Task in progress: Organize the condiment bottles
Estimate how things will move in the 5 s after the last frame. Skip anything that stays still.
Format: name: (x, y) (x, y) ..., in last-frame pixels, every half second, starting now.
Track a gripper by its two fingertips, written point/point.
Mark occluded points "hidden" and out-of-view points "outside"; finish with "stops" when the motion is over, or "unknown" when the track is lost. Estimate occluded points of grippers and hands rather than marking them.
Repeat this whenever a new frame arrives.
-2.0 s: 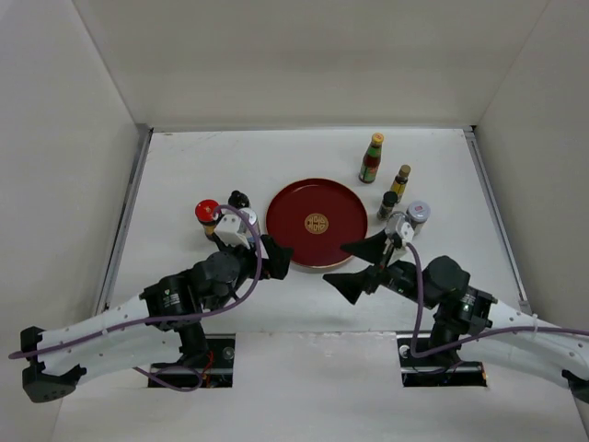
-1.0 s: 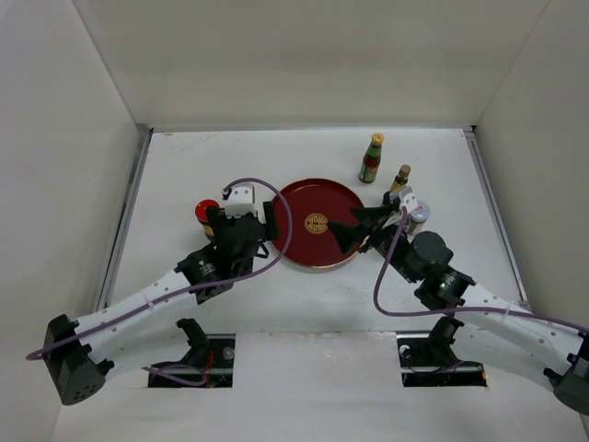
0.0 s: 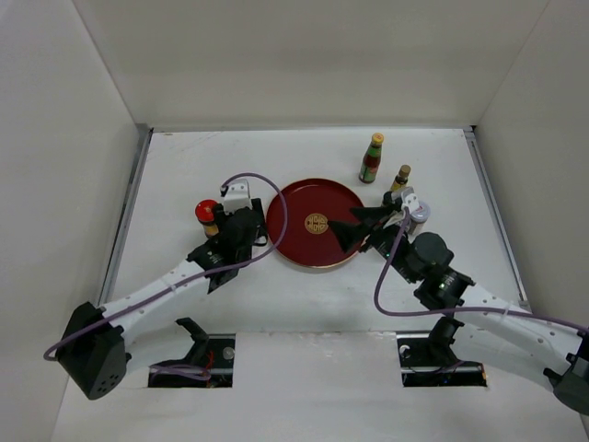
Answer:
silver-lid blue-label shaker: hidden (280, 201) (304, 187) stops
red-lid sauce jar: (209, 219) (209, 219) (209, 219) (209, 219) (209, 219) hidden hidden hidden (237, 214) hidden hidden
robot's left gripper: (235, 216)/(255, 214) (271, 178)/(292, 176) (297, 171)/(316, 172) (282, 167)/(314, 166) (226, 198)/(255, 191) (190, 214)/(219, 200) (195, 222)/(221, 208) (193, 226)/(214, 214) (241, 212)/(266, 207) (274, 196)/(297, 195) (265, 190)/(298, 187)
robot's right gripper: (329, 220)/(349, 208) (379, 195)/(391, 195) (383, 194)/(396, 196) (382, 194)/(396, 197) (378, 196)/(394, 198) (375, 197)/(391, 200) (372, 198)/(388, 201) (371, 199)/(388, 202) (370, 200)/(386, 203) (370, 200)/(386, 203) (377, 196)/(394, 199)

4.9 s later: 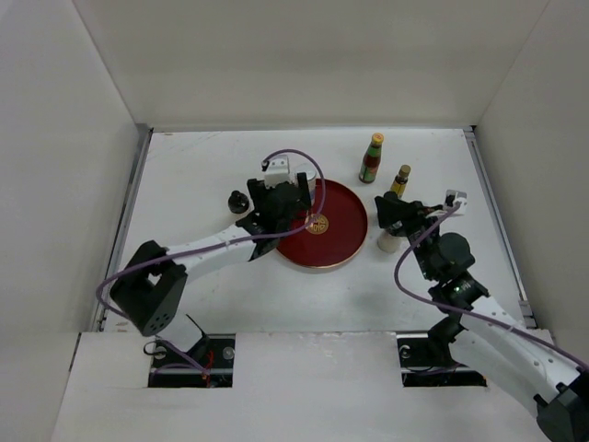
black-capped white bottle: (240, 210) hidden hidden hidden (281, 232) hidden (283, 231) stops
green-label sauce bottle with yellow cap: (371, 159) (371, 159) (371, 159) (371, 159) (371, 159) (371, 159) (371, 159) (371, 159) (371, 159) (367, 155) (361, 149)
robot's left gripper: (268, 191)/(301, 188) (220, 194)/(254, 184) (223, 203)/(253, 195) (227, 203)/(246, 197) (268, 216)/(289, 216) (276, 216)/(296, 217) (261, 220)/(294, 220) (220, 228)/(249, 216) (217, 233)/(245, 218) stops
robot's right gripper: (377, 196)/(393, 198) (356, 219)/(365, 213) (341, 225)/(358, 213) (343, 223)/(360, 211) (346, 220)/(364, 209) (346, 217)/(364, 208) (357, 185)/(382, 185) (380, 128)/(408, 136) (367, 134)/(392, 138) (371, 136)/(382, 137) (375, 124)/(388, 125)

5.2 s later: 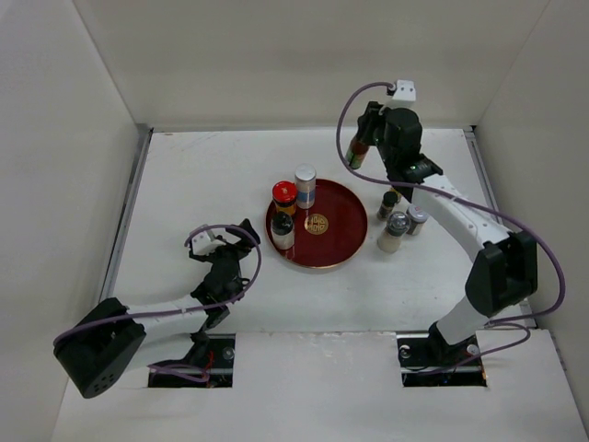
green-label sauce bottle with yellow cap: (359, 146) (333, 176) (328, 181) stops
grey-topped salt grinder: (393, 232) (393, 232) (393, 232) (393, 232) (392, 232) (369, 222) (320, 206) (314, 213) stops
robot's right gripper: (360, 118)/(373, 119) (330, 151)/(341, 150) (317, 152)/(338, 151) (383, 177)/(414, 186) (381, 216)/(412, 222) (372, 204)/(395, 207) (305, 199)/(326, 196) (306, 197)/(332, 196) (384, 184)/(410, 193) (382, 196)/(398, 200) (368, 193)/(383, 195)

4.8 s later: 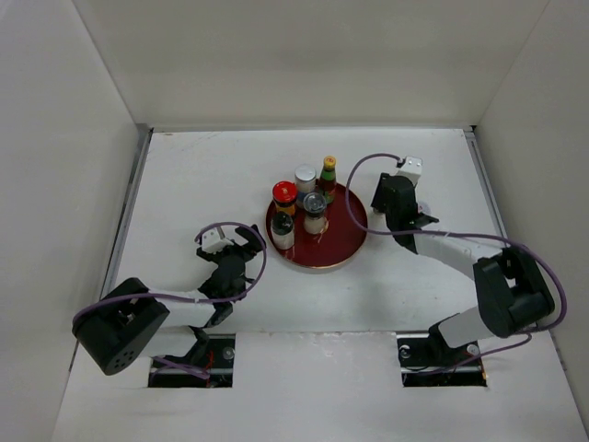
small black-capped spice jar: (382, 202) hidden (303, 246) stops
small yellow-label bottle: hidden (399, 184) (399, 184) (399, 184) (397, 184) (386, 187) (345, 197) stops
robot's right gripper: (379, 191)/(393, 194) (317, 224)/(331, 222) (294, 238)/(319, 231) (385, 169)/(413, 180) (397, 166)/(411, 170) (386, 163)/(396, 165) (342, 180)/(352, 180) (342, 180)/(370, 182) (410, 197)/(438, 212) (404, 212)/(424, 221) (363, 209)/(385, 212)

